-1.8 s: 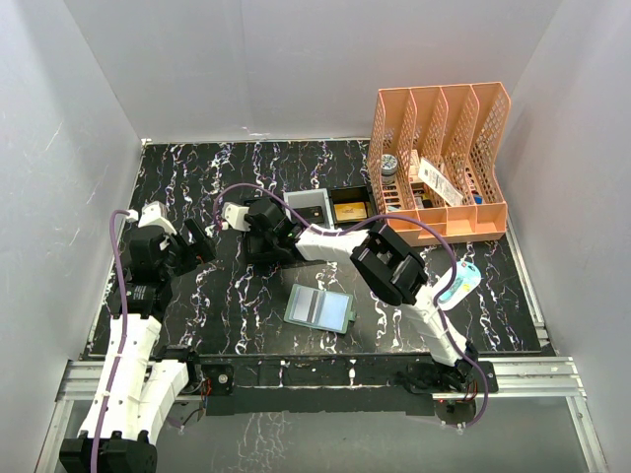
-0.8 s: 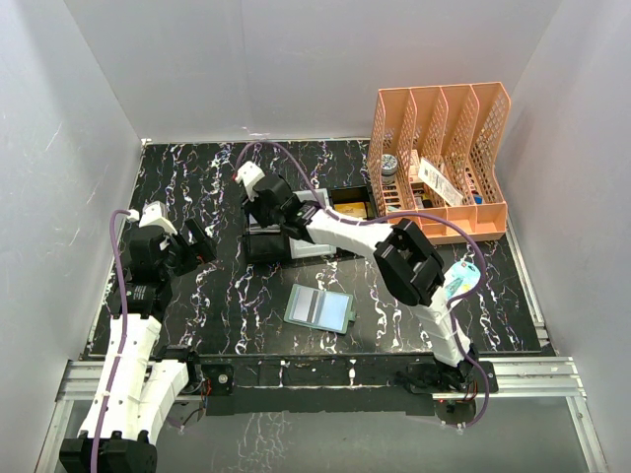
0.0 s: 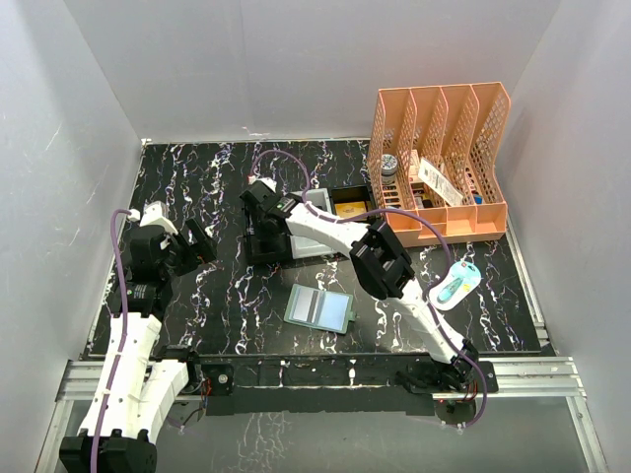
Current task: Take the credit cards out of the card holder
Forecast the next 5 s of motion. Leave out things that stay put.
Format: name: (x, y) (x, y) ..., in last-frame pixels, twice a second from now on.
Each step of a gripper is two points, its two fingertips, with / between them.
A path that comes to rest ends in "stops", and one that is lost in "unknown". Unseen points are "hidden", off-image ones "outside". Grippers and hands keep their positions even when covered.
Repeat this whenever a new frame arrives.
robot's left gripper: (183, 255)/(215, 241) (183, 255)/(216, 241) (183, 255)/(216, 242) (184, 255)/(216, 242) (189, 255)/(220, 243) (231, 262)/(254, 254) (278, 298)/(296, 296) (295, 305)/(303, 305) (296, 316)/(299, 316) (288, 308)/(294, 307) (289, 301)/(297, 301)
robot's right gripper: (261, 238)/(264, 238) (263, 233)/(268, 232) (259, 233)/(267, 231) (253, 221)/(264, 219) (293, 234)/(318, 235) (311, 279)/(326, 284) (313, 299)/(323, 303) (315, 301)/(320, 303) (315, 301)/(319, 302) (307, 298)/(312, 300) (305, 297)/(311, 299)

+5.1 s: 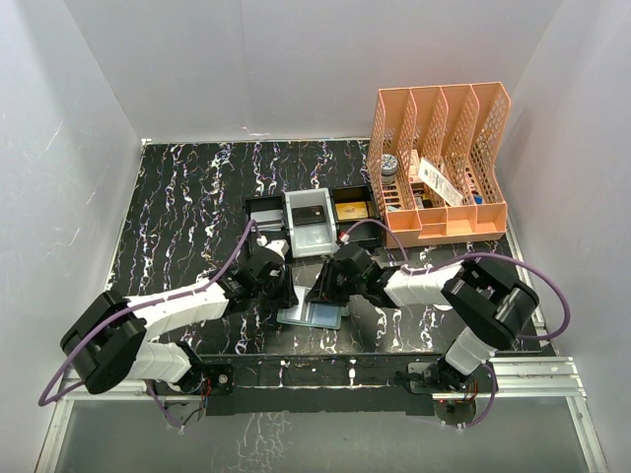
silver card with black stripe: (300, 305) (301, 306) (300, 307) (300, 307) (300, 307) (301, 307) (305, 308) (309, 309) (311, 310) stops
robot's left gripper: (290, 301)/(297, 301) (292, 302)/(296, 302) (291, 306)/(294, 306) (287, 308)/(291, 308) (284, 311)/(292, 311) (288, 312)/(290, 312) (289, 312)/(290, 312) (289, 314)/(290, 314) (283, 314)/(287, 314) (296, 298)/(310, 299) (309, 307)/(320, 308)
robot's right gripper: (307, 297)/(313, 299) (310, 301)/(312, 302) (308, 303)/(310, 304) (311, 305)/(312, 305) (307, 303)/(311, 305) (308, 304)/(310, 305) (312, 306)/(313, 306) (320, 307)/(321, 307) stops

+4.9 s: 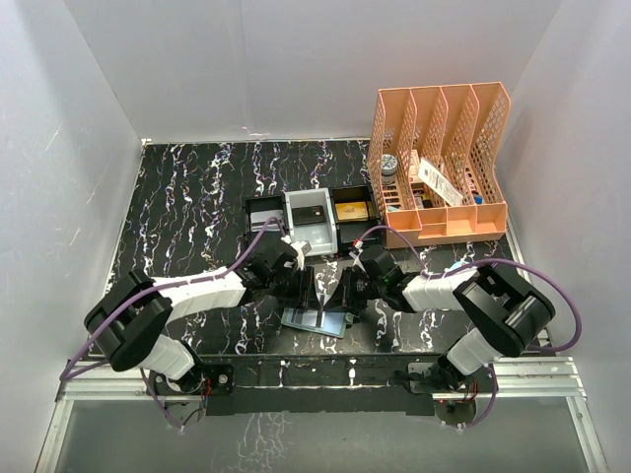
robot's left gripper: (308, 307)/(319, 307) (307, 309)/(312, 309) (302, 310)/(307, 310) (301, 311)/(304, 311) (301, 311)/(304, 311) (298, 311)/(301, 310) (286, 305)/(304, 301) (292, 304)/(306, 301) (297, 303)/(305, 300) (300, 300)/(306, 299) (297, 313)/(301, 312)
robot's right gripper: (324, 307)/(326, 308) (324, 307)/(325, 308) (325, 306)/(327, 307) (322, 305)/(326, 308) (317, 306)/(321, 308) (313, 305)/(314, 306) (309, 303)/(310, 304) (310, 305)/(312, 306) (310, 303)/(312, 303) (308, 303)/(310, 304) (309, 306)/(314, 308)

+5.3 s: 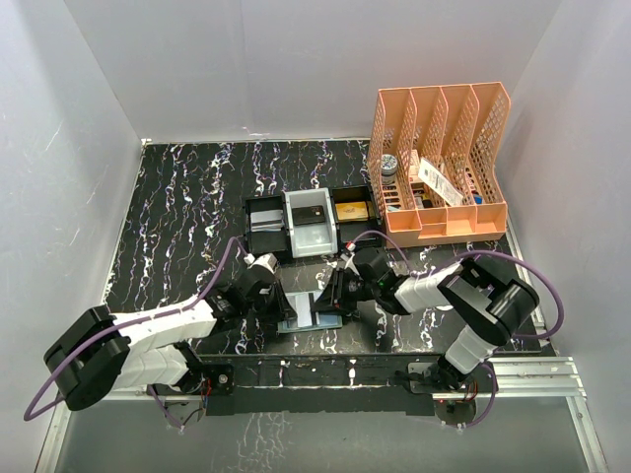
silver card with black stripe: (307, 309) (306, 309) (304, 308) (304, 308) (305, 307) (308, 303) (321, 284) (324, 268) (327, 237) hidden hidden
robot's left gripper: (294, 315)/(296, 315) (293, 318)/(295, 318) (291, 318)/(292, 317) (289, 317)/(291, 317) (287, 317)/(289, 317) (284, 317)/(286, 317) (271, 308)/(284, 307) (209, 261)/(242, 253) (183, 259)/(218, 246) (179, 260)/(214, 246) (174, 262)/(209, 247)
robot's right gripper: (311, 308)/(315, 310) (311, 306)/(316, 309) (306, 306)/(309, 308) (306, 306)/(307, 307) (306, 305)/(309, 306) (308, 303)/(309, 304) (322, 284)/(323, 284) (325, 276)/(327, 275) (330, 230)/(331, 229) (297, 225)/(298, 223) (274, 229)/(275, 227)

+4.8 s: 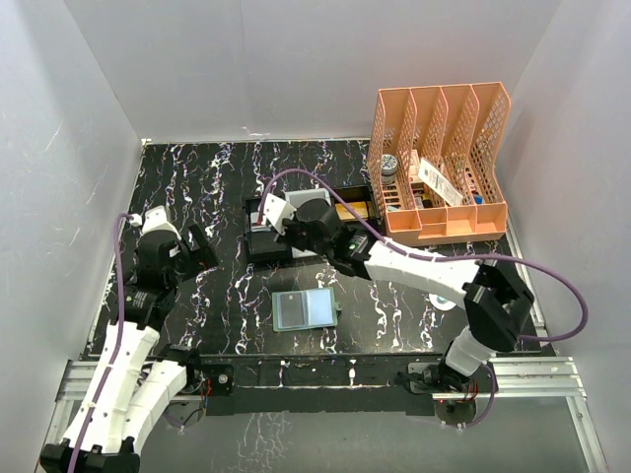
robot's right gripper: (282, 227)/(283, 225) (265, 228)/(266, 226) (262, 215)/(262, 213) (262, 211)/(262, 210) (265, 215)/(266, 213) (265, 217)/(265, 212) (265, 225)/(267, 212) (256, 221)/(262, 209) (253, 228)/(259, 225) (258, 238)/(264, 235) (254, 235)/(266, 230)

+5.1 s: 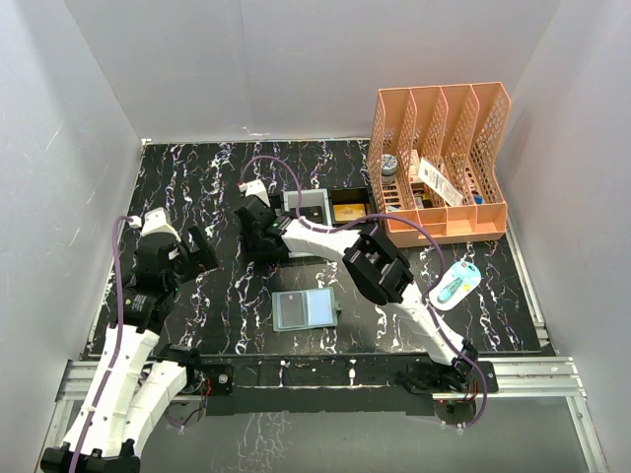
robot's left gripper: (177, 263)/(212, 249) (177, 263)/(212, 249) (178, 263)/(213, 249) (180, 264)/(215, 250) (181, 264)/(216, 250) (181, 264)/(216, 250) (181, 264)/(216, 250) (181, 264)/(216, 250) (199, 264)/(231, 253) (257, 296)/(271, 287) (271, 320)/(280, 315)
robot's right gripper: (253, 235)/(267, 230) (251, 236)/(265, 232) (248, 223)/(264, 219) (280, 240)/(301, 238) (288, 295)/(311, 291) (280, 305)/(302, 300) (280, 305)/(303, 300) (280, 304)/(300, 300) (281, 302)/(300, 301) stops

